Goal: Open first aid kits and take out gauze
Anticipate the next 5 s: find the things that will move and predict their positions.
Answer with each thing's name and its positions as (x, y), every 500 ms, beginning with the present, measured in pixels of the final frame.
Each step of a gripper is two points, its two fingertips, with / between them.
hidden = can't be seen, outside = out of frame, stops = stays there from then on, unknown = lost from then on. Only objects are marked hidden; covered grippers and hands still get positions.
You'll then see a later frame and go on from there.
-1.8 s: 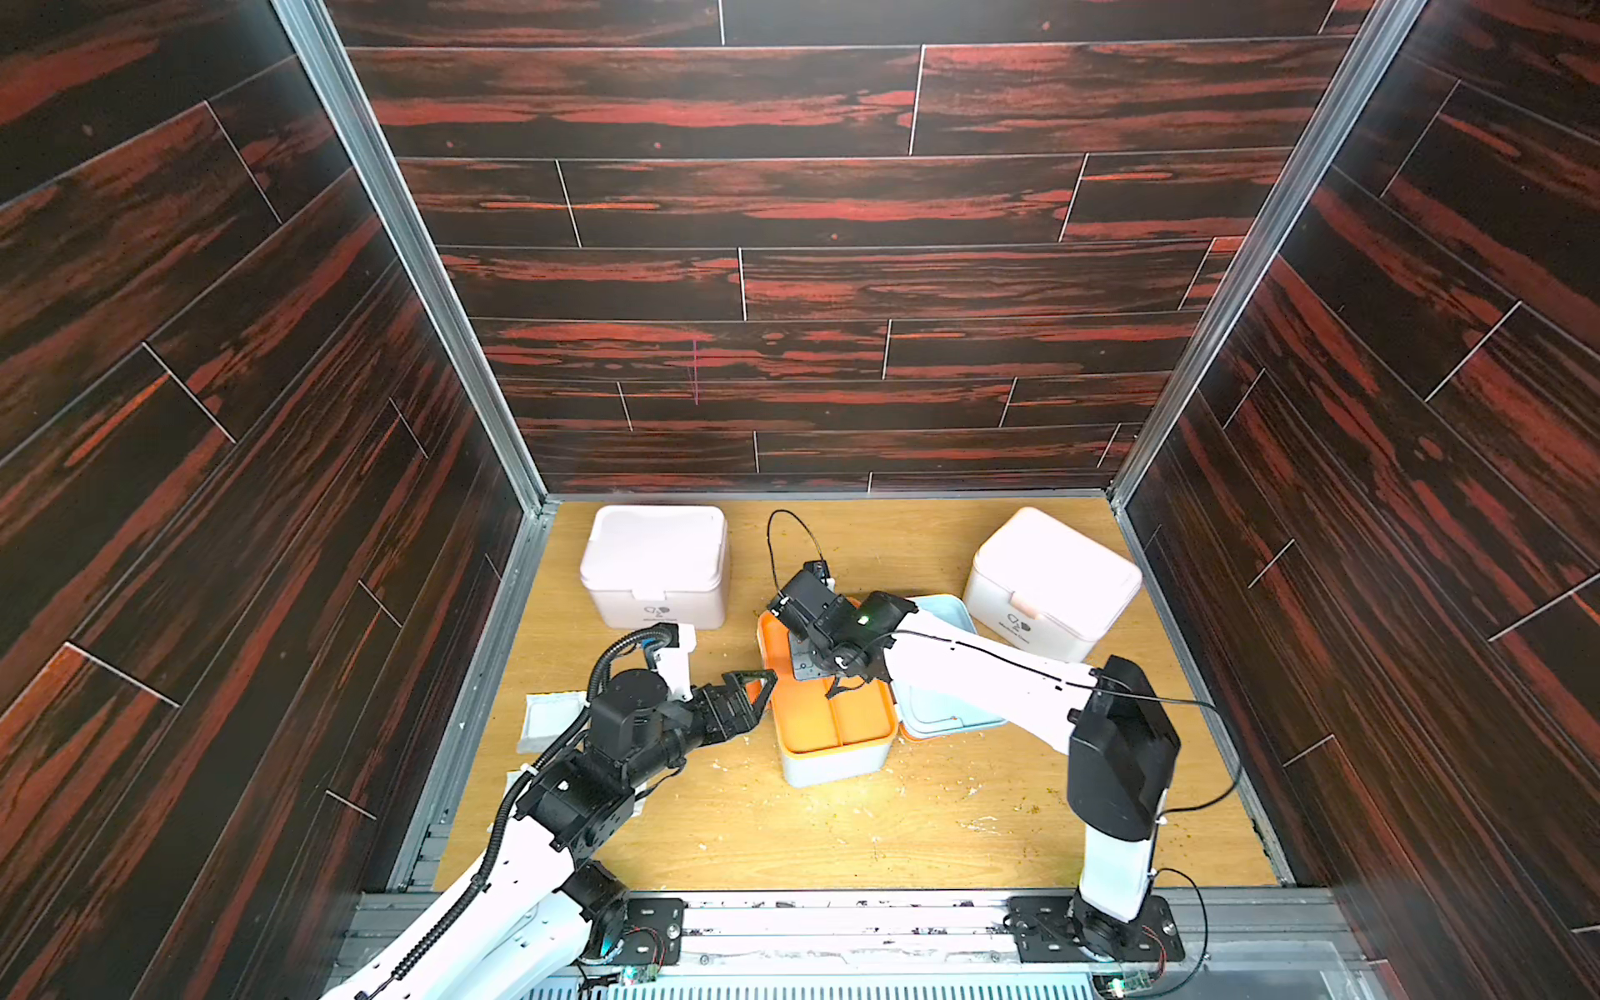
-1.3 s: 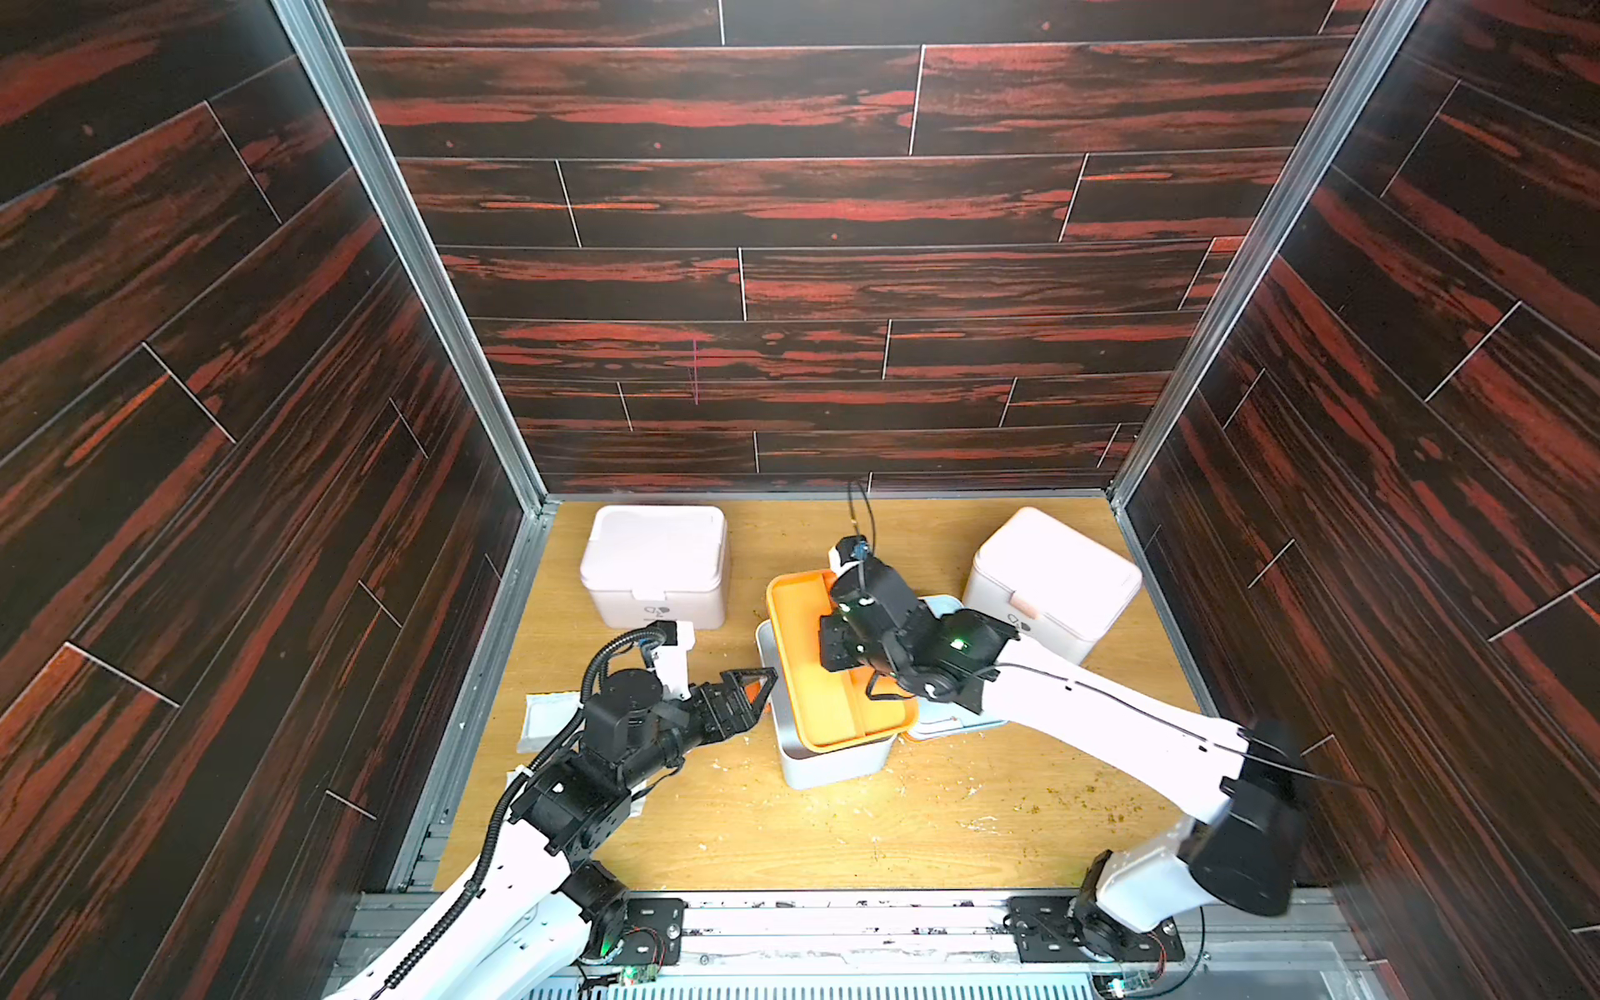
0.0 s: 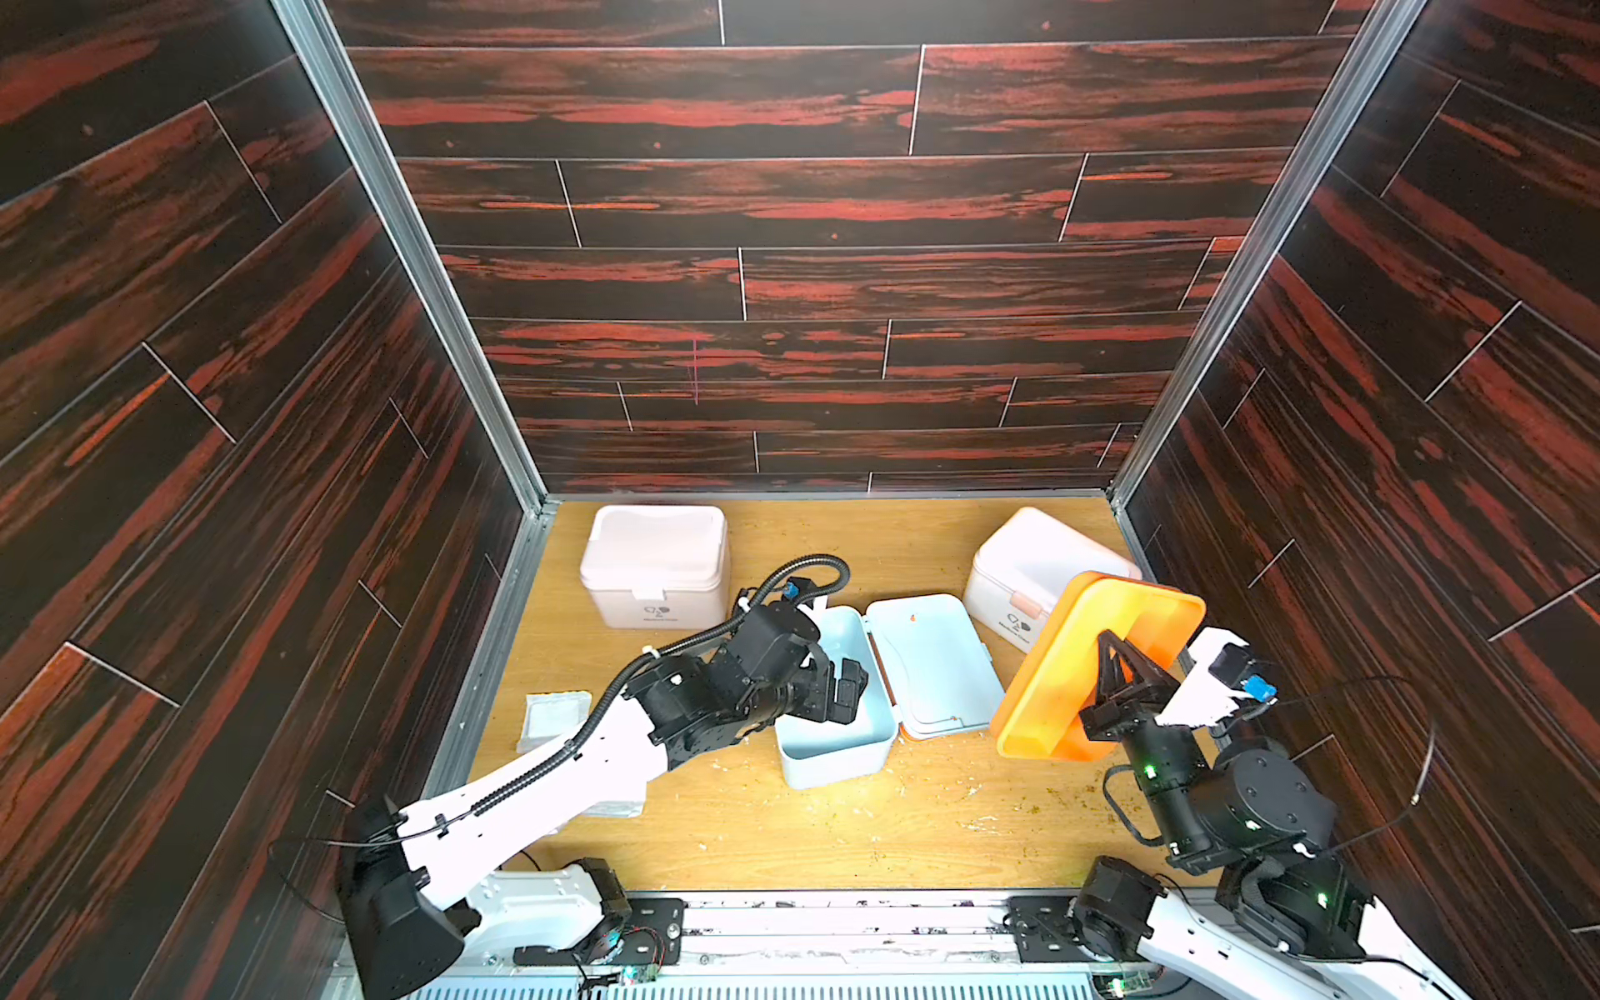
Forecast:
orange inner tray: (1095, 667) (974, 662) (855, 657) (838, 675) stops
robot's left gripper: (798, 665)/(864, 679) (732, 676)/(795, 681) (698, 686)/(759, 684) (692, 690)/(754, 687) (691, 689)/(753, 686) (690, 689)/(753, 686) (692, 689)/(755, 687) (692, 689)/(755, 687) (712, 686)/(776, 686) (768, 667)/(832, 670) (808, 670)/(871, 675)
robot's right gripper: (1100, 633)/(1101, 634) (946, 612)/(948, 612) (844, 622)/(845, 622) (820, 646)/(822, 646) (818, 654)/(819, 654) (818, 652)/(819, 651) (816, 650)/(818, 650) (807, 652)/(822, 650) (807, 653)/(867, 646) (884, 663)/(942, 659) (962, 653)/(1014, 670)

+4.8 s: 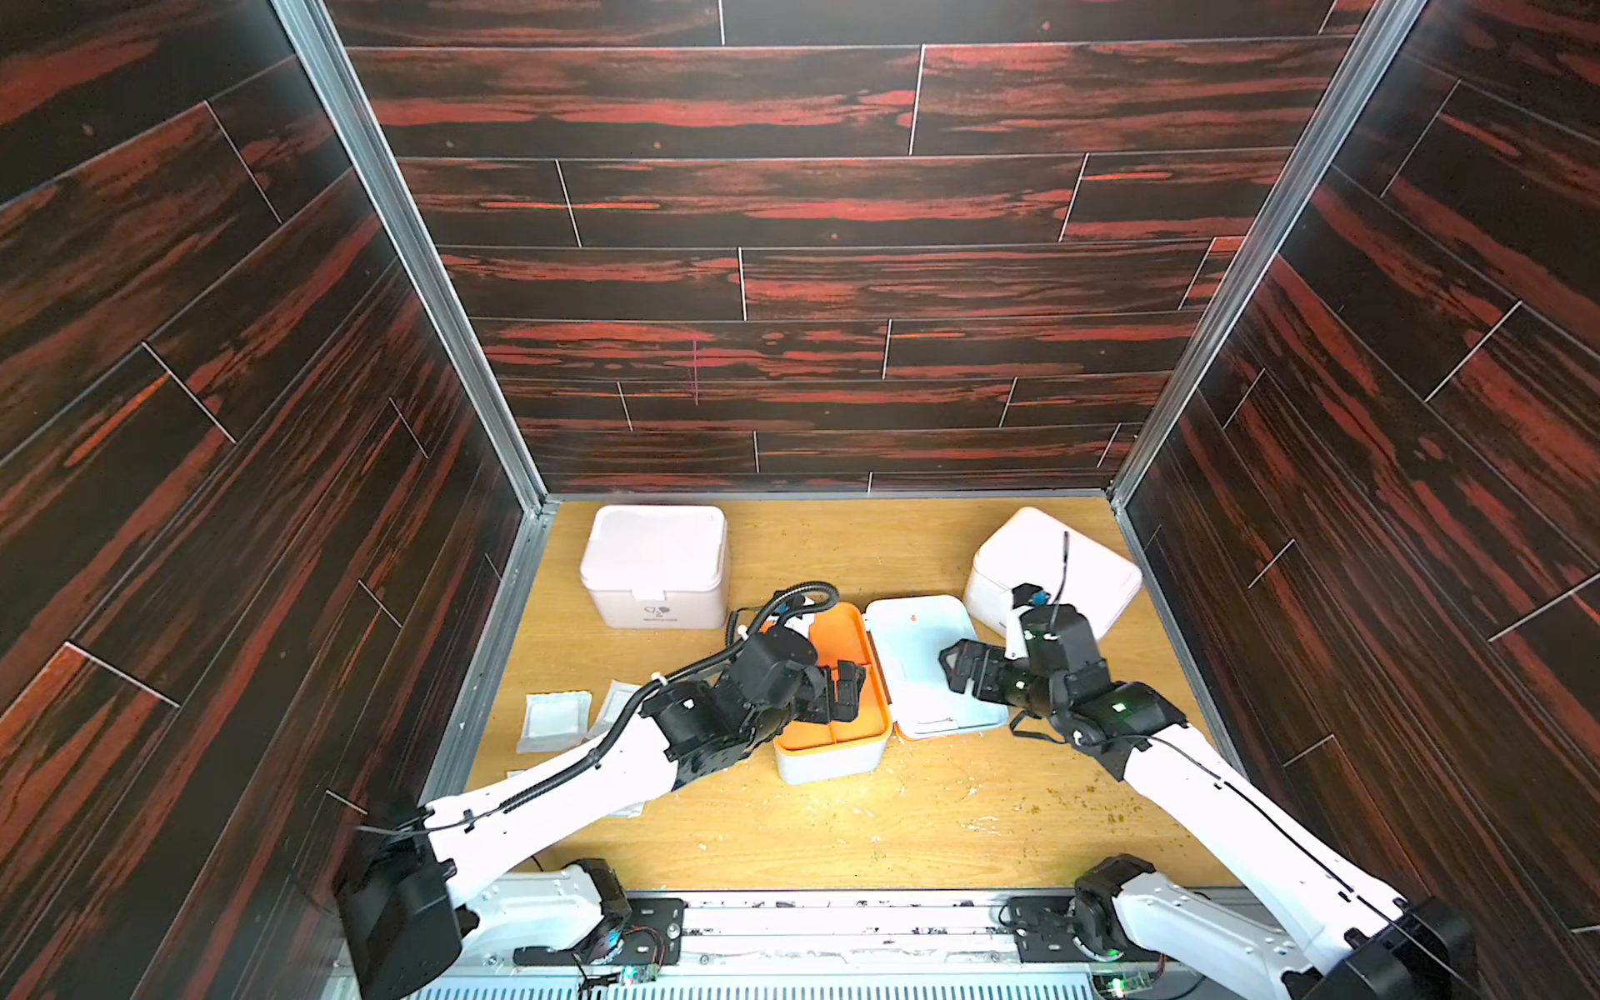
light blue first aid kit with orange trim: (880, 685) (880, 685) (878, 681) (875, 673) (869, 669) (857, 671) stops
robot's left gripper: (799, 668)/(863, 673) (814, 680)/(877, 684) (819, 686)/(881, 688) (839, 678)/(898, 677) (841, 681)/(897, 677) (764, 661)/(820, 657) (717, 680)/(772, 667) (724, 690)/(764, 664) (754, 681)/(780, 651) (773, 683)/(795, 653) (790, 673)/(803, 643)
robot's right gripper: (941, 656)/(997, 667) (962, 667)/(1000, 690) (949, 656)/(976, 678) (956, 615)/(975, 631) (914, 620)/(932, 621) (864, 642)/(890, 637) (882, 637)/(935, 632) (848, 643)/(885, 631) (822, 656)/(850, 641) stops

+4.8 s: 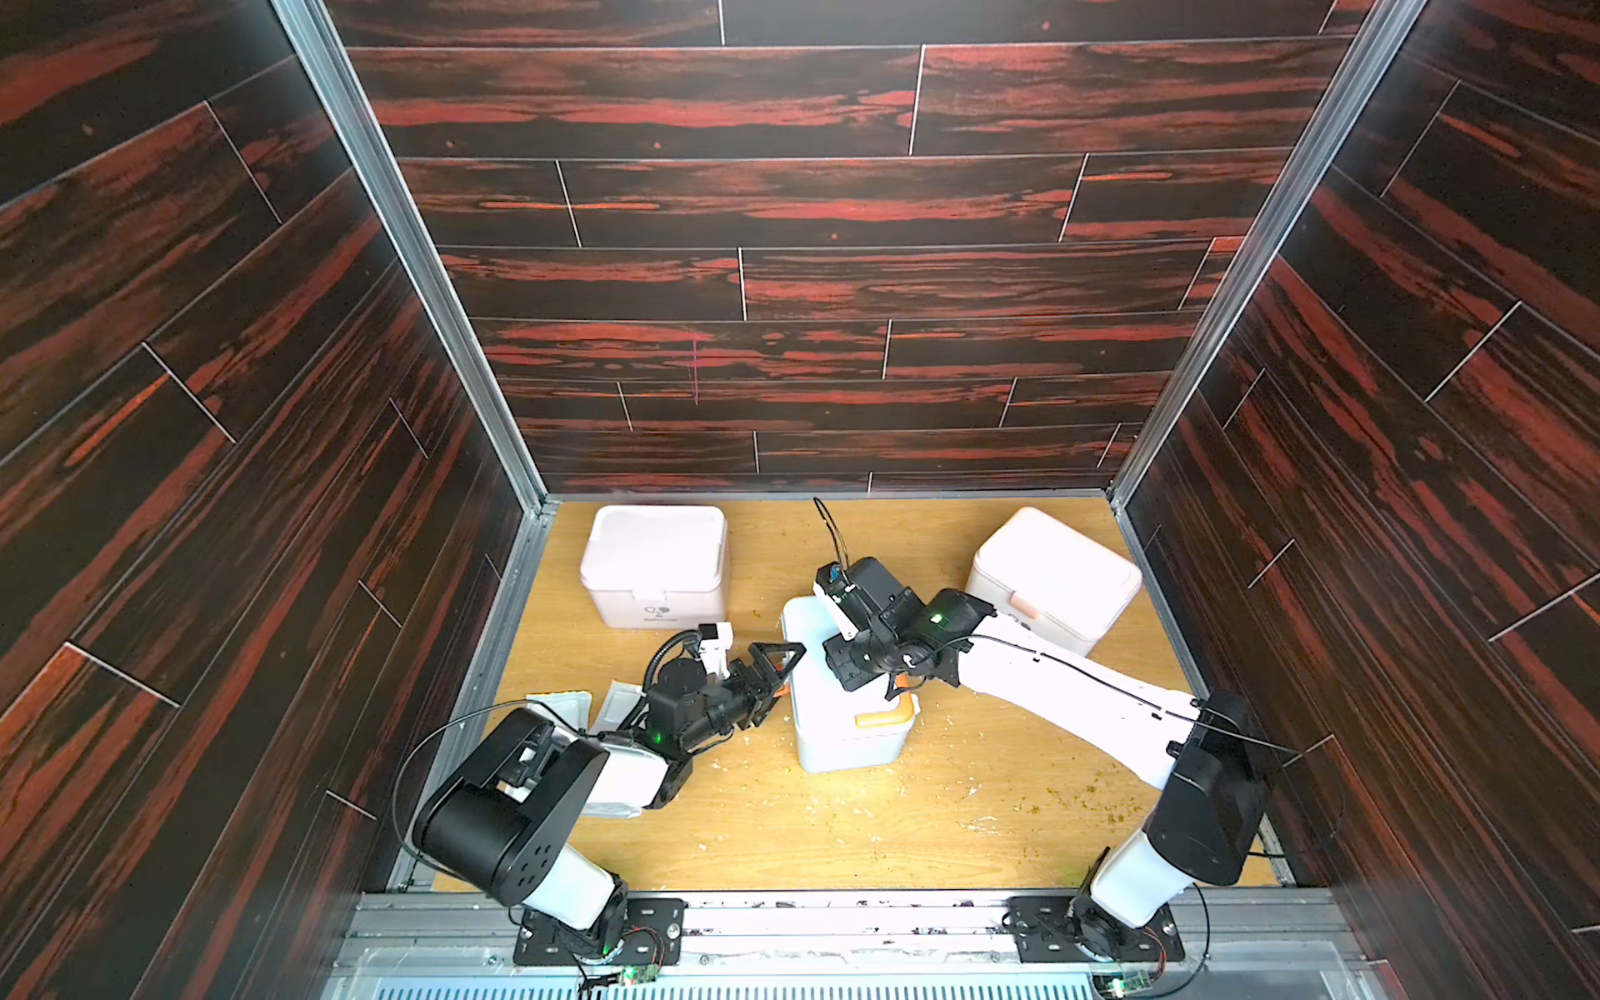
robot's left gripper: (788, 680)/(804, 649) (787, 669)/(800, 639) (778, 668)/(794, 640) (778, 686)/(796, 653) (787, 671)/(799, 640) (771, 673)/(787, 642) (753, 663)/(778, 640) (775, 659)/(804, 644) (784, 670)/(815, 656) (787, 667)/(821, 651) (777, 677)/(816, 660)
robot's right gripper: (830, 664)/(854, 650) (828, 663)/(852, 650) (826, 663)/(850, 650) (824, 663)/(848, 651) (824, 663)/(847, 651) (823, 664)/(846, 652) (837, 676)/(862, 663) (870, 665)/(903, 653) (878, 679)/(907, 670) (874, 675)/(913, 665) (886, 666)/(930, 656)

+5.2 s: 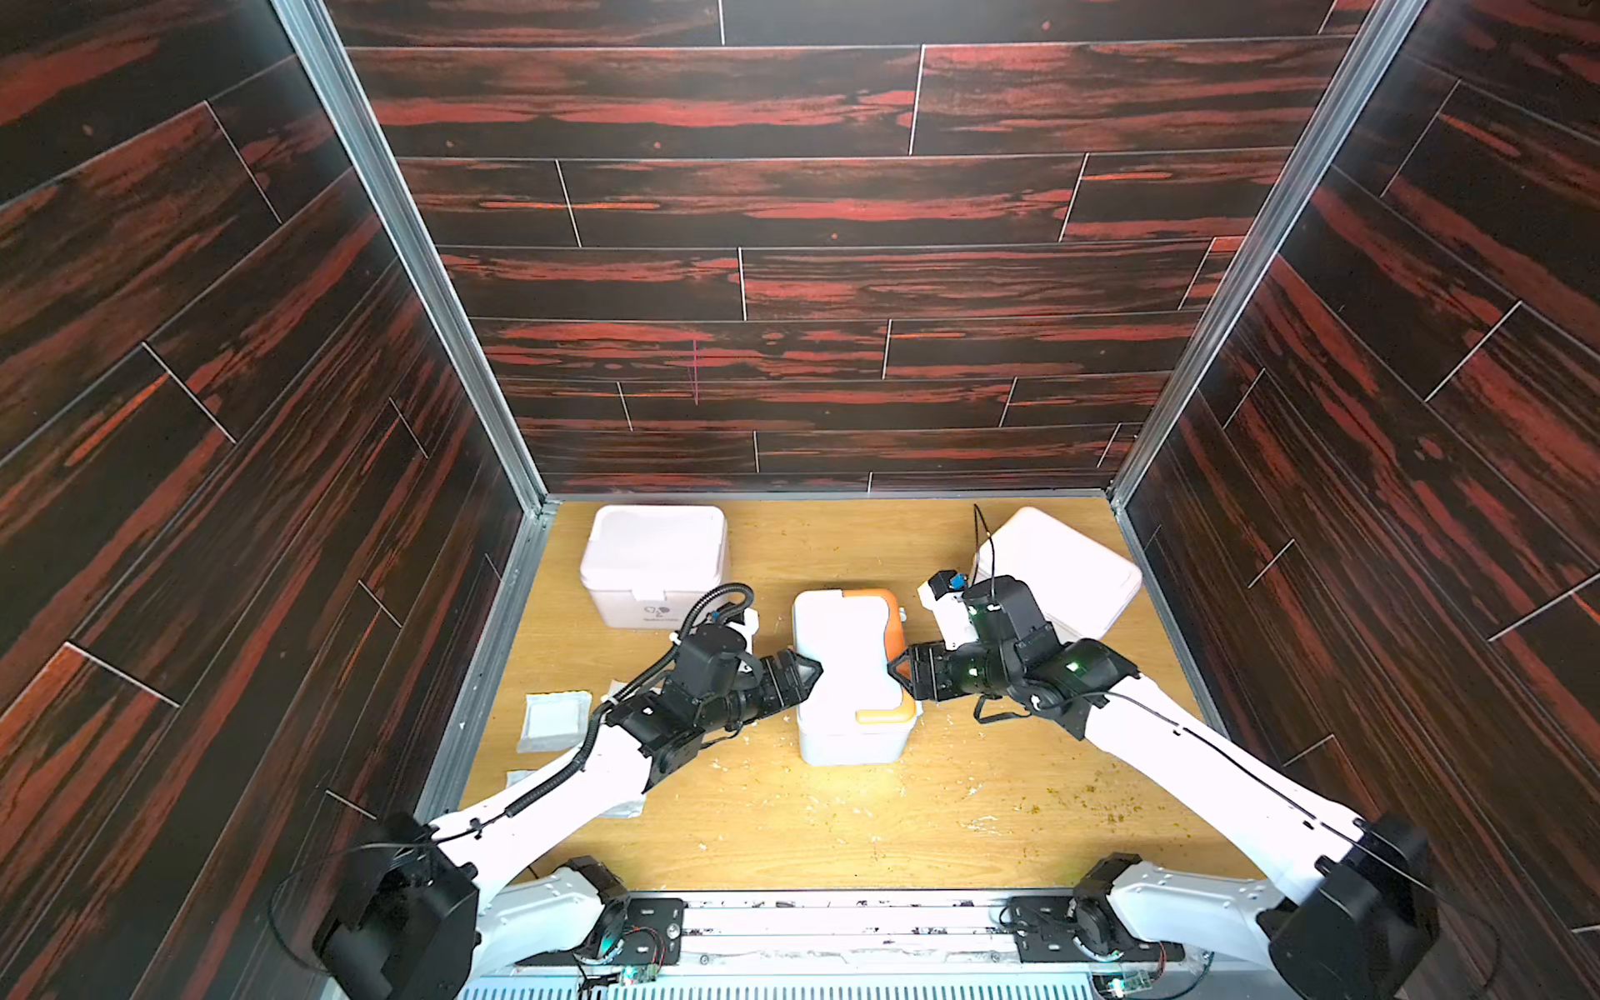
light blue first aid kit with orange trim: (855, 675) (890, 653) (936, 627) (957, 623) (957, 621) (954, 608) (957, 601) (965, 598) (973, 596) stops
white first aid kit: (1052, 585) (1055, 585) (1059, 584) (1068, 577) (1070, 577) (1072, 577) (1075, 577) (1079, 575) (1084, 573) stops
robot's left gripper: (783, 685)/(822, 669) (829, 654)/(857, 641) (886, 621)/(913, 606) (904, 626)/(931, 608) (899, 641)/(929, 621) (850, 653)/(891, 635) (788, 652)/(835, 634) (740, 658)/(788, 637) (733, 661)/(781, 639) (718, 627)/(771, 604) (604, 546)/(659, 510)
robot's right gripper: (890, 668)/(926, 662) (916, 631)/(941, 633) (967, 591)/(1011, 606) (968, 632)/(1007, 643) (941, 681)/(973, 691) (956, 657)/(993, 670) (956, 627)/(1000, 637) (895, 582)/(948, 578) (921, 571)/(974, 563) (941, 557)/(1000, 555) (899, 583)/(950, 587)

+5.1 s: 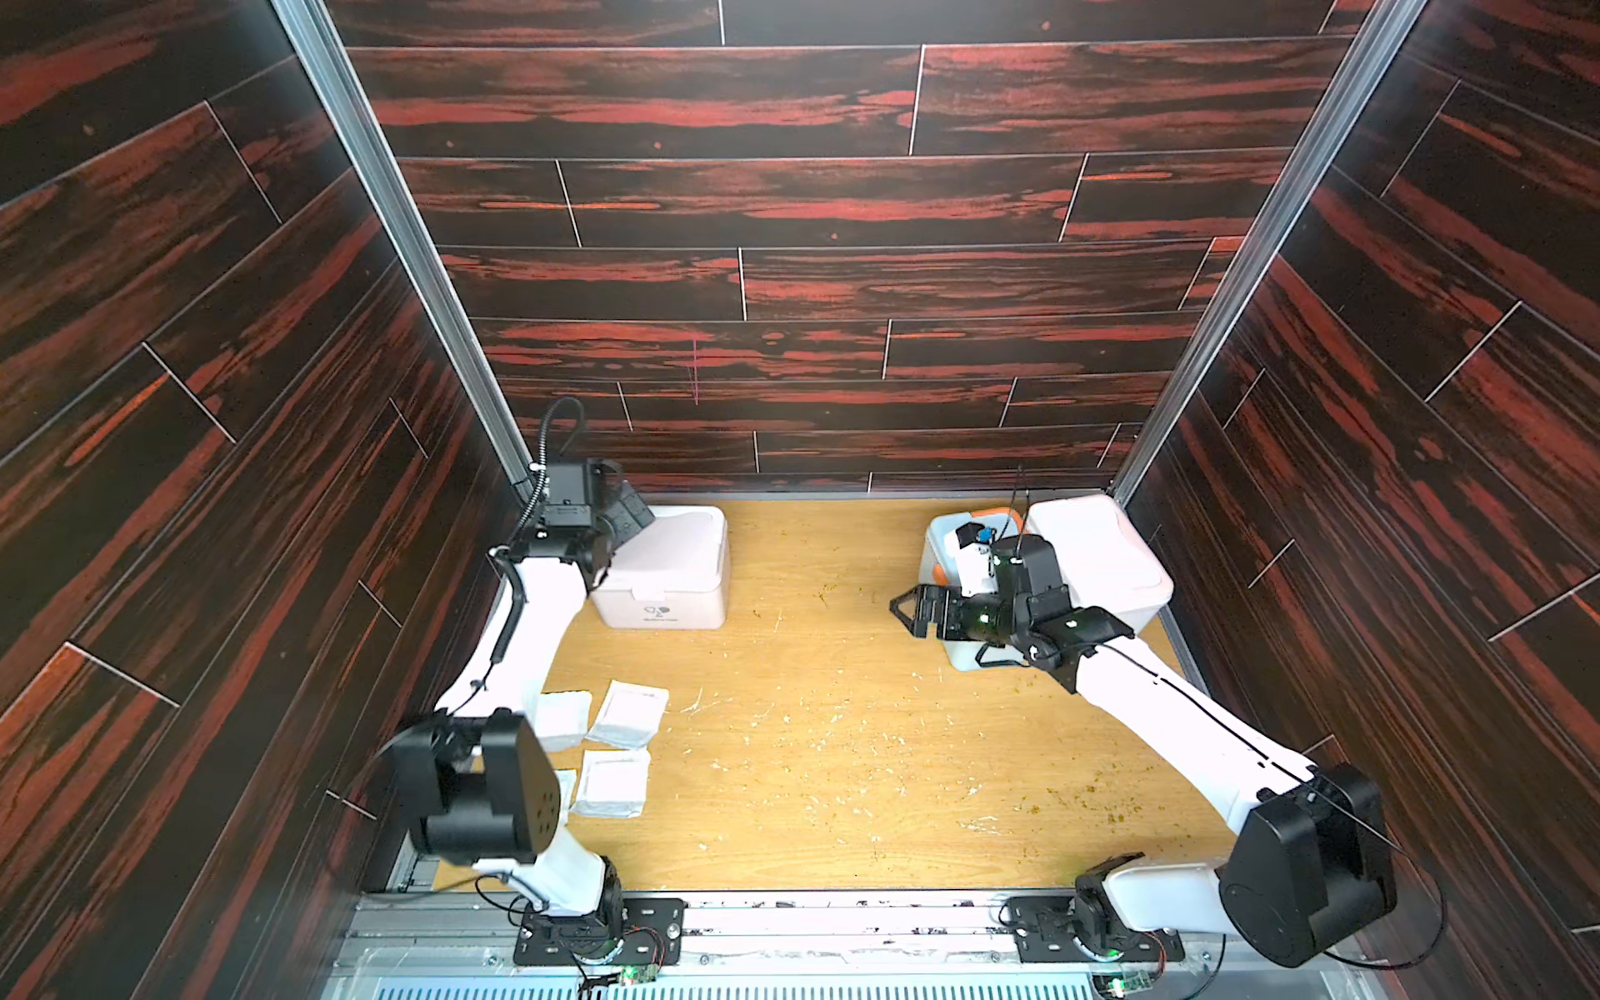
pale pink first aid kit: (655, 565) (672, 567) (736, 589) (820, 623) (824, 631) (829, 637) (841, 642) (879, 666) (892, 692) stops
robot's left gripper: (579, 541)/(631, 504) (592, 548)/(640, 519) (687, 555)/(738, 540) (719, 597)/(770, 579) (741, 663)/(789, 642) (754, 649)/(799, 628) (795, 655)/(836, 635) (830, 677)/(874, 661) (824, 707)/(867, 693) (781, 676)/(815, 653) (819, 685)/(839, 658)
robot's right gripper: (892, 604)/(940, 608) (885, 606)/(930, 608) (884, 601)/(927, 602) (868, 546)/(912, 547) (848, 569)/(885, 569) (871, 651)/(907, 648) (855, 617)/(893, 618) (895, 666)/(933, 668) (899, 688)/(951, 687) (896, 662)/(930, 656) (870, 672)/(893, 663)

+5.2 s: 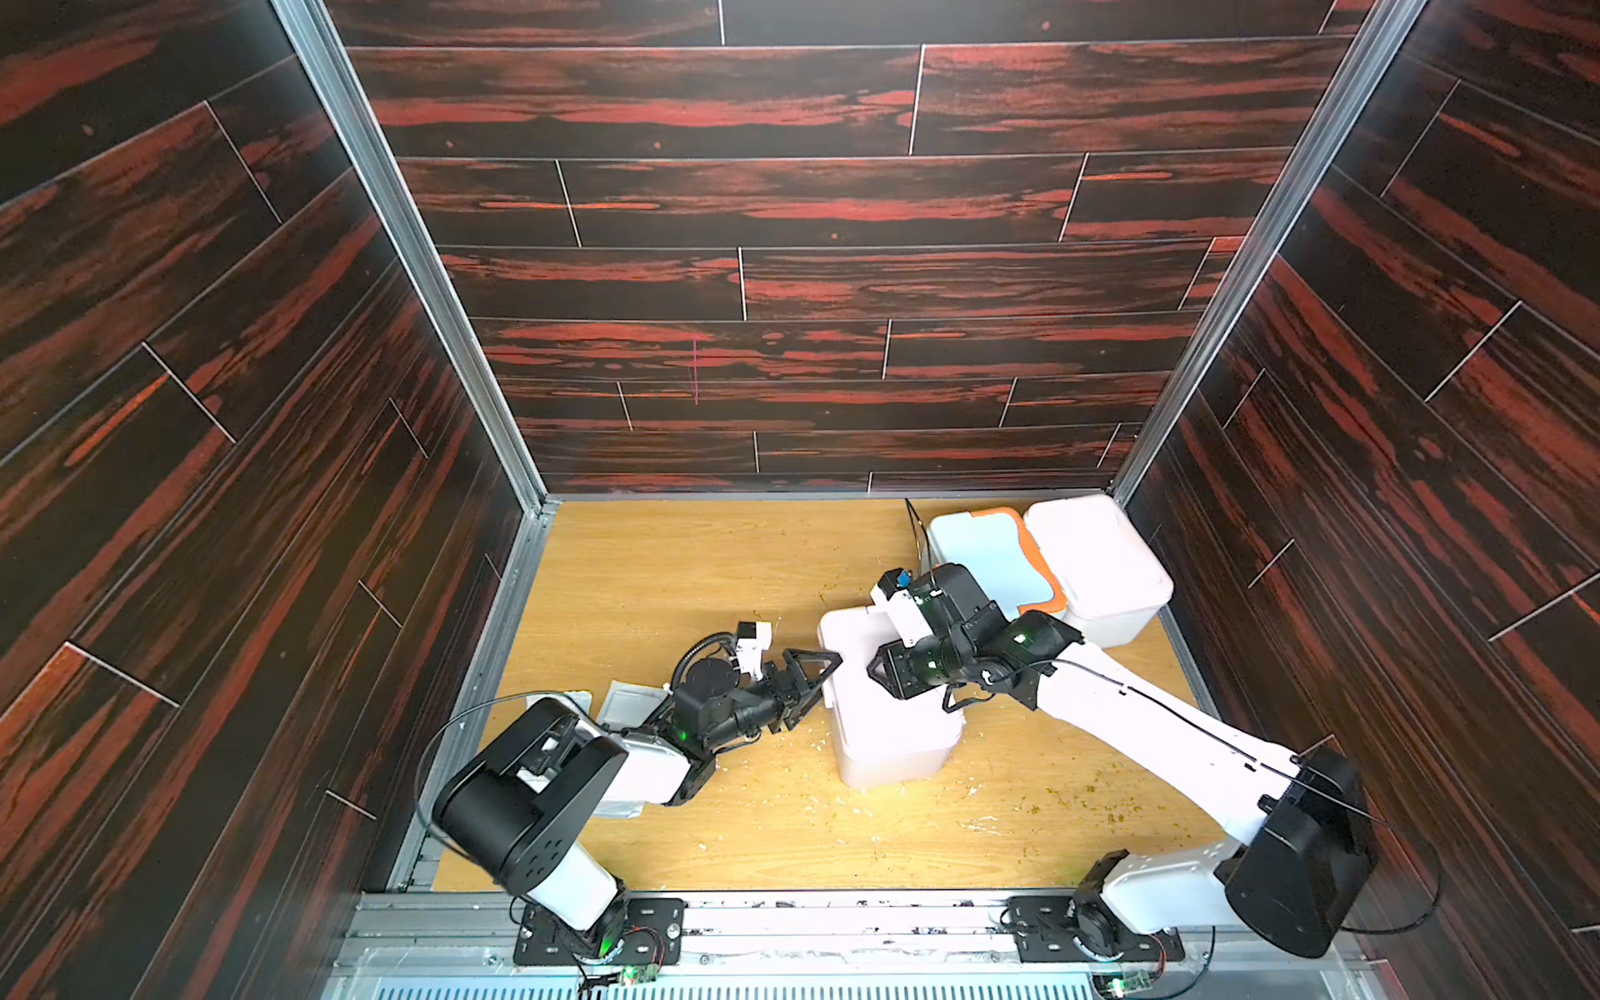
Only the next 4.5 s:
robot's left gripper: (826, 686)/(840, 659) (828, 687)/(836, 662) (820, 677)/(825, 655) (825, 700)/(838, 674) (830, 690)/(838, 665) (823, 691)/(830, 665) (801, 693)/(816, 666) (795, 690)/(837, 672) (794, 691)/(842, 679) (754, 716)/(803, 702)
robot's right gripper: (869, 673)/(889, 666) (861, 665)/(882, 658) (854, 658)/(876, 651) (868, 670)/(892, 663) (862, 673)/(881, 667) (857, 669)/(876, 663) (858, 671)/(884, 663) (893, 682)/(938, 671) stops

